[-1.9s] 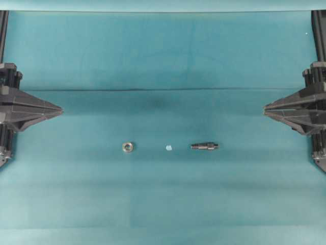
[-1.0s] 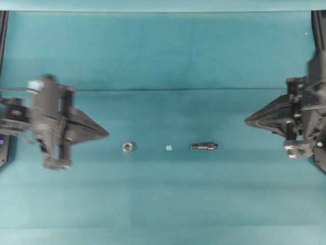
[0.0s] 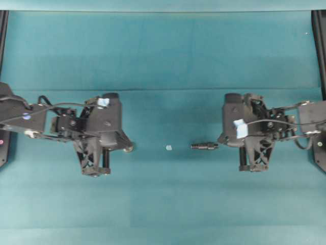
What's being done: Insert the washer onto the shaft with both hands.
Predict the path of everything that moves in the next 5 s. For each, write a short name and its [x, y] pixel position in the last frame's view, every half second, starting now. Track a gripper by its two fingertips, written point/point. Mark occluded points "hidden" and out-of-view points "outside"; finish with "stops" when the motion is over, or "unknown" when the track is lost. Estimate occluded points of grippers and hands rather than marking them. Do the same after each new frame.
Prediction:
robot's left gripper: [134, 146]/[134, 147] [130, 148]/[130, 149] [132, 148]/[132, 149] [126, 138]/[126, 164] [126, 137]/[126, 164] [129, 138]/[129, 165] [130, 140]/[130, 166] stops
robot's right gripper: [221, 140]/[221, 140] [214, 144]/[214, 144] [209, 145]/[209, 145] [212, 152]/[211, 140] [213, 163]/[213, 129] [213, 164]/[212, 131] [212, 165]/[211, 132] [211, 162]/[211, 129] stops

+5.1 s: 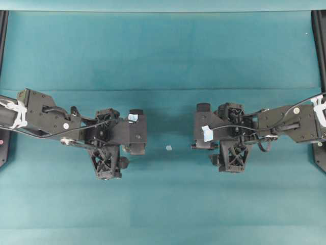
metal washer: [128, 148] [128, 148] [128, 148] [128, 149] [129, 149] [129, 149] [137, 151] [141, 148] [148, 145] [155, 143] [161, 140]
dark metal shaft: [205, 146] [205, 146] [205, 146] [205, 146] [205, 146] [205, 146] [203, 146] [202, 145] [196, 144] [192, 144] [187, 144]
robot's left gripper: [132, 140]/[132, 166] [132, 140]/[132, 166] [132, 141]/[132, 165] [129, 147]/[130, 159] [130, 148]/[130, 159] [130, 148]/[130, 159] [139, 146]/[139, 158] [142, 142]/[142, 154] [149, 139]/[149, 151] [154, 137]/[154, 150] [160, 134]/[160, 147]
robot's right gripper: [211, 161]/[211, 129] [211, 161]/[211, 129] [211, 159]/[211, 130] [211, 147]/[211, 144] [211, 147]/[211, 144] [211, 147]/[211, 144] [209, 148]/[209, 144] [209, 146]/[209, 142] [204, 147]/[203, 143] [198, 146]/[198, 142] [194, 146]/[194, 143]

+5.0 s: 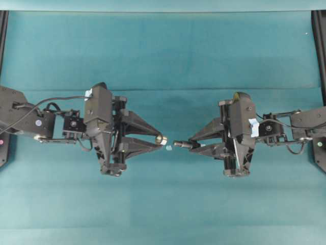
metal washer: [161, 140] [165, 141] [165, 142] [170, 143] [174, 143] [178, 144] [183, 145] stops
dark metal shaft: [187, 144] [185, 144] [183, 144] [182, 144] stops
robot's left gripper: [160, 134]/[160, 147] [163, 136]/[163, 148] [163, 136]/[163, 149] [168, 137]/[168, 149] [170, 138]/[170, 150] [178, 140]/[178, 153] [183, 140]/[183, 153] [183, 141]/[184, 154] [181, 132]/[182, 165] [180, 131]/[181, 164] [161, 129]/[161, 162]

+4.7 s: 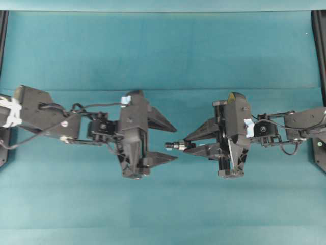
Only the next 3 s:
robot's left gripper: [178, 130]/[179, 163] [149, 127]/[148, 161] [138, 127]/[137, 160] stops

